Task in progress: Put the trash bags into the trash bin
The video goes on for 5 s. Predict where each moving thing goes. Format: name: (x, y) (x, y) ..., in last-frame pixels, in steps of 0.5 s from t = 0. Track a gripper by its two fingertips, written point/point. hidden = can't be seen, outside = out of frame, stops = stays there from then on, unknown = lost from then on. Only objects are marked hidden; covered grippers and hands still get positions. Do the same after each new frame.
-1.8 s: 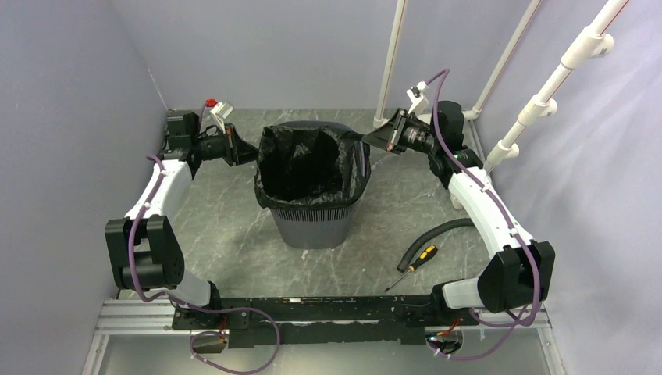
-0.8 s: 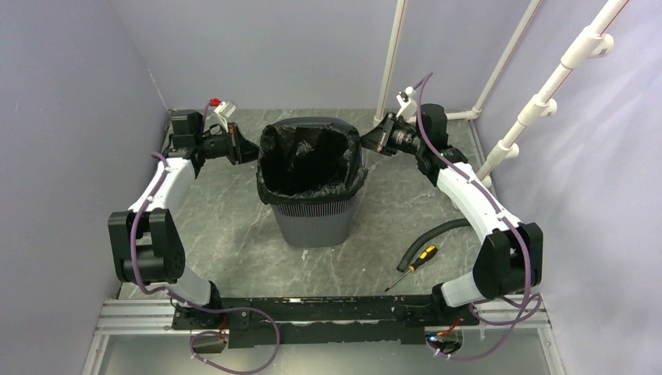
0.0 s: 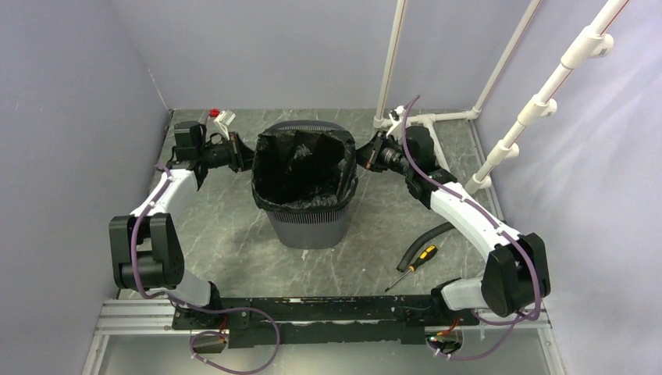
black trash bag: (304, 172) (305, 172) (301, 173) (289, 177) (285, 180) (280, 187) stops
grey trash bin: (306, 185) (306, 185) (303, 186) (291, 191) (289, 194) (285, 201) stops
robot's left gripper: (267, 161)/(267, 161) (266, 164)/(266, 164) (259, 164)/(261, 164) (242, 160)/(248, 158) (222, 165)/(235, 160) (209, 171)/(230, 163) (203, 165)/(220, 153) (214, 161)/(226, 151) (215, 162)/(226, 151) (206, 153)/(220, 142) (217, 154)/(223, 144)
robot's right gripper: (349, 158)/(349, 158) (350, 162)/(350, 162) (349, 166)/(349, 166) (343, 192)/(343, 193) (344, 198)/(348, 200) (348, 205)/(359, 210) (340, 210)/(356, 212) (342, 211)/(360, 213) (341, 210)/(356, 211) (335, 203)/(350, 200) (339, 192)/(342, 192)

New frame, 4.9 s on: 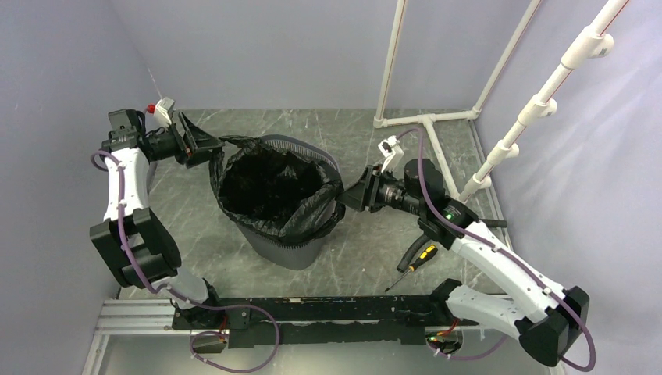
robot's left gripper: (216, 154)/(223, 143) (230, 153)/(234, 146) (239, 171)/(242, 164) (235, 177)/(242, 167) (181, 151)/(197, 137) (216, 111)/(228, 123) (240, 133)/(249, 147) (244, 139)/(245, 139) (249, 132)/(249, 132) (256, 140)/(256, 140) (258, 146)/(258, 146)
robot's right gripper: (337, 196)/(344, 195) (341, 187)/(341, 187) (333, 193)/(333, 193) (333, 204)/(341, 205) (343, 198)/(360, 199) (329, 196)/(347, 193) (330, 196)/(348, 193) (330, 197)/(348, 194) (329, 198)/(347, 195) (330, 199)/(348, 197) (338, 172)/(359, 171)

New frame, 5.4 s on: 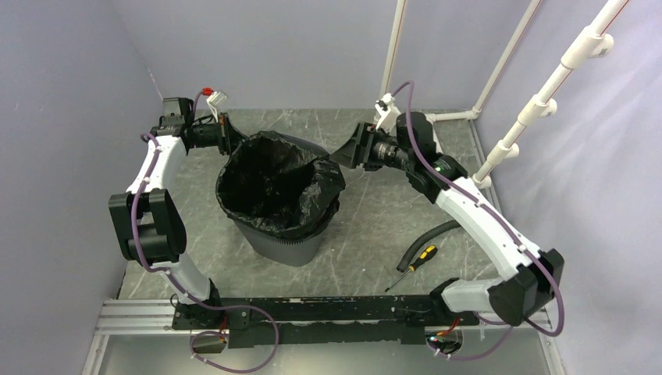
robot's left gripper: (259, 146)/(259, 146) (258, 143)/(258, 143) (258, 137)/(258, 137) (260, 140)/(260, 140) (259, 134)/(259, 134) (258, 129)/(258, 129) (260, 139)/(260, 139) (260, 162)/(260, 162) (217, 151)/(223, 148) (227, 177)/(233, 172) (234, 184)/(235, 183)
robot's right gripper: (331, 157)/(345, 158) (331, 158)/(334, 158) (333, 153)/(333, 153) (332, 149)/(332, 149) (335, 153)/(335, 153) (338, 151)/(338, 151) (338, 158)/(338, 158) (340, 168)/(347, 170) (357, 168)/(372, 173) (332, 216)/(344, 220) (326, 212)/(330, 214)

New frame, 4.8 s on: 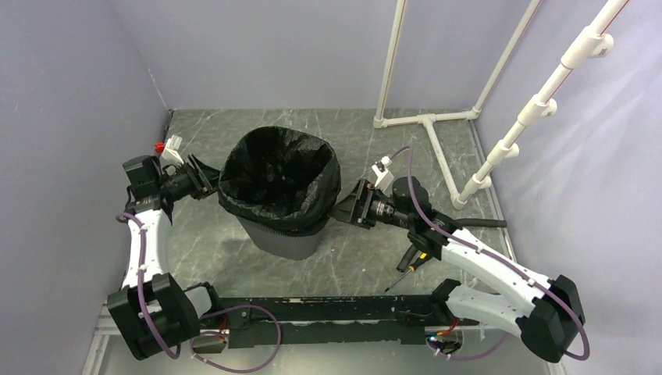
black trash bag: (279, 180) (281, 179) (294, 179) (304, 180) stops
grey trash bin: (280, 194) (282, 193) (295, 191) (305, 191) stops
robot's left gripper: (229, 181)/(234, 176) (237, 188)/(237, 188) (257, 204)/(257, 204) (255, 206)/(256, 206) (255, 208)/(255, 208) (248, 213)/(257, 207) (232, 201)/(246, 194) (208, 166)/(232, 160) (268, 156)/(294, 159) (300, 174)/(322, 183) (313, 185)/(330, 192)
robot's right gripper: (326, 212)/(336, 216) (333, 209)/(334, 209) (355, 203)/(356, 203) (349, 217)/(352, 218) (354, 202)/(371, 207) (353, 206)/(370, 213) (353, 209)/(369, 218) (357, 204)/(377, 213) (357, 204)/(377, 213) (354, 201)/(374, 210) (348, 201)/(368, 212)

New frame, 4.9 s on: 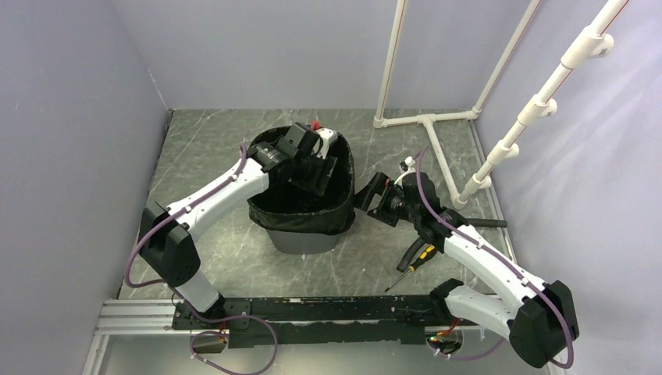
black trash bag: (301, 180) (296, 178) (296, 174) (300, 172) (299, 171) (299, 171) (300, 171) (301, 171) (304, 171) (306, 171) (309, 168)
robot's left gripper: (312, 184)/(330, 191) (316, 193)/(333, 201) (316, 209)/(332, 216) (315, 217)/(330, 224) (312, 214)/(331, 221) (317, 191)/(339, 200) (312, 148)/(336, 162) (203, 152)/(229, 144) (245, 194)/(261, 183) (250, 198)/(264, 188) (254, 201)/(268, 191)
robot's right gripper: (348, 201)/(368, 212) (342, 205)/(360, 218) (340, 206)/(358, 219) (343, 209)/(362, 222) (343, 208)/(363, 220) (347, 202)/(367, 214) (363, 187)/(387, 198) (338, 140)/(358, 139) (287, 185)/(309, 173) (293, 218)/(313, 205) (293, 228)/(313, 215)

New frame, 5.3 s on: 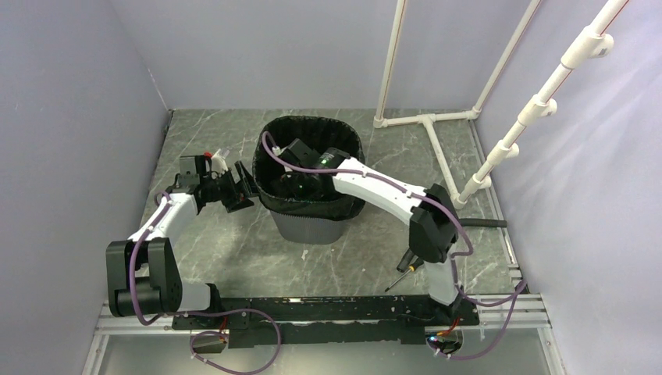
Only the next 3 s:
robot's left gripper: (254, 203)/(268, 192) (254, 204)/(268, 194) (253, 203)/(268, 193) (253, 206)/(268, 196) (252, 212)/(267, 202) (231, 205)/(252, 194) (199, 195)/(225, 180)
robot's right gripper: (290, 214)/(313, 200) (287, 180)/(314, 167) (384, 154)/(411, 163) (352, 199)/(368, 208) (352, 197)/(368, 201) (354, 193)/(377, 197) (376, 177)/(403, 183)

